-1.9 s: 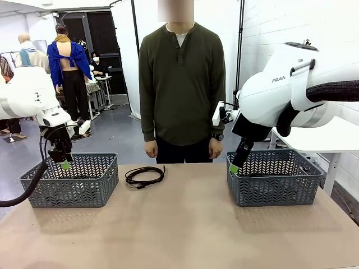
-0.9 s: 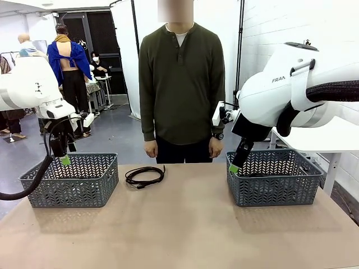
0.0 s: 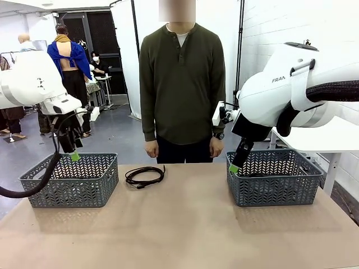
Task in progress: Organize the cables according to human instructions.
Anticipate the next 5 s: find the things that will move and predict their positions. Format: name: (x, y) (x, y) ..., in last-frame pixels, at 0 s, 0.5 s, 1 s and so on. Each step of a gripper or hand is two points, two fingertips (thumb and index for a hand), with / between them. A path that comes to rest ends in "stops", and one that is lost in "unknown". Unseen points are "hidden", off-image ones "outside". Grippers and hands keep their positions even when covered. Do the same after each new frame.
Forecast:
hand on the left: (156, 155)/(154, 157) (157, 155)/(154, 157) (157, 155)/(154, 157) (140, 158)/(135, 160) (107, 147)/(96, 152) (106, 147)/(96, 152) (105, 147)/(95, 152) stops
hand on the right: (211, 155)/(213, 157) (211, 155)/(213, 157) (211, 155)/(213, 157) (212, 155)/(214, 157) (213, 155)/(215, 157) (218, 154)/(220, 156) (222, 153)/(225, 156) (227, 152)/(229, 155) (220, 155)/(222, 157) (212, 156)/(214, 158) (211, 156)/(213, 158)
robot's left gripper: (75, 160)/(80, 148) (93, 164)/(95, 151) (107, 174)/(108, 160) (108, 175)/(108, 161) (108, 175)/(108, 161) (108, 175)/(108, 161) (108, 175)/(108, 161) (108, 175)/(108, 161) (110, 175)/(111, 161) (128, 171)/(128, 158) (143, 173)/(140, 162)

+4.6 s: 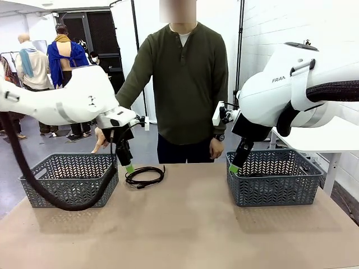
robot's left gripper: (131, 171)/(130, 159) (144, 174)/(141, 163) (146, 175)/(142, 165) (147, 175)/(144, 165) (147, 175)/(144, 165) (152, 175)/(146, 166) (159, 177)/(151, 169) (161, 183)/(153, 174) (162, 183)/(154, 175) (163, 184)/(156, 176) (164, 186)/(156, 177)

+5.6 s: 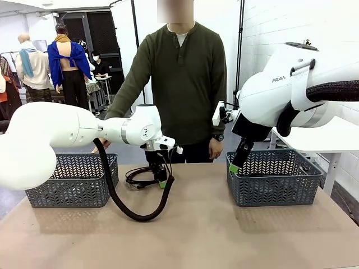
coiled black cable: (145, 177) (149, 177) (152, 172) (149, 152) (139, 135) (118, 134) (112, 136) (111, 137) (100, 140) (91, 148) (83, 156)
hand on the left: (104, 148)/(92, 153) (104, 148)/(92, 153) (104, 148)/(92, 153) (106, 148)/(93, 152) (147, 157)/(144, 159) (154, 155)/(151, 156) stops
robot's left gripper: (163, 187)/(157, 181) (161, 185)/(159, 183) (160, 182)/(159, 180) (157, 159)/(156, 157) (141, 144)/(141, 143) (116, 142)/(116, 141) (112, 145)/(112, 143) (113, 145)/(113, 143) (93, 150)/(93, 148) (74, 161)/(75, 159) (78, 167)/(80, 166)

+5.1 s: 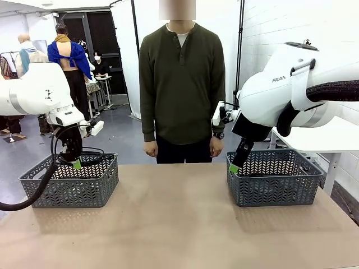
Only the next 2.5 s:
coiled black cable: (81, 157) (75, 162) (73, 167) (73, 177) (73, 182) (73, 182)
robot's left gripper: (78, 168)/(79, 167) (73, 172)/(74, 170) (69, 175)/(70, 173) (67, 176)/(71, 170) (63, 169)/(71, 157) (61, 168)/(69, 156)

